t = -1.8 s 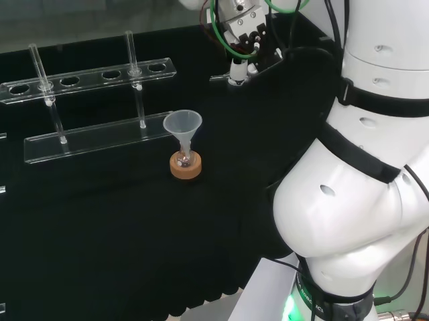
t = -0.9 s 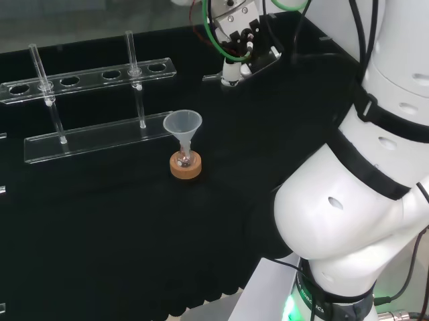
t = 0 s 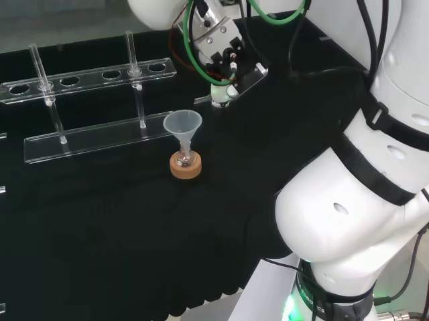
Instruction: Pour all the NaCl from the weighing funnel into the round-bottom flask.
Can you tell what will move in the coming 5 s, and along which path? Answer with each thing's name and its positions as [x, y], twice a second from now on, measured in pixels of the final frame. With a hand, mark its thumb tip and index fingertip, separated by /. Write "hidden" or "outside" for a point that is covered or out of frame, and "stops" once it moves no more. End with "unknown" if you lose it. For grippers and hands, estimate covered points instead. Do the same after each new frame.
clear glass weighing funnel: [217, 97] [217, 101] [217, 105] [215, 102] [213, 103] [210, 105] [207, 106] [205, 108] stops
robot hand: [221, 104]/[225, 94] [221, 108]/[225, 98] [221, 112]/[224, 102] [219, 109]/[222, 98] [217, 110]/[221, 99] [215, 111]/[218, 101] [211, 113]/[215, 102] stops

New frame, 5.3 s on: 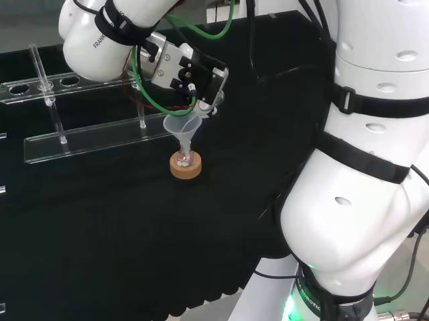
clear glass weighing funnel: [203, 110] [202, 111] [201, 111] [200, 111] [199, 111] [197, 111] [196, 110] [195, 110] [193, 108] [193, 104] [199, 95]
robot hand: [210, 114]/[212, 104] [209, 114]/[211, 104] [208, 113]/[210, 103] [207, 112]/[208, 102] [206, 112]/[207, 102] [206, 111]/[206, 101] [204, 110]/[204, 100] [203, 109]/[203, 99] [201, 108]/[201, 98] [200, 106]/[202, 96] [205, 99]/[207, 89]

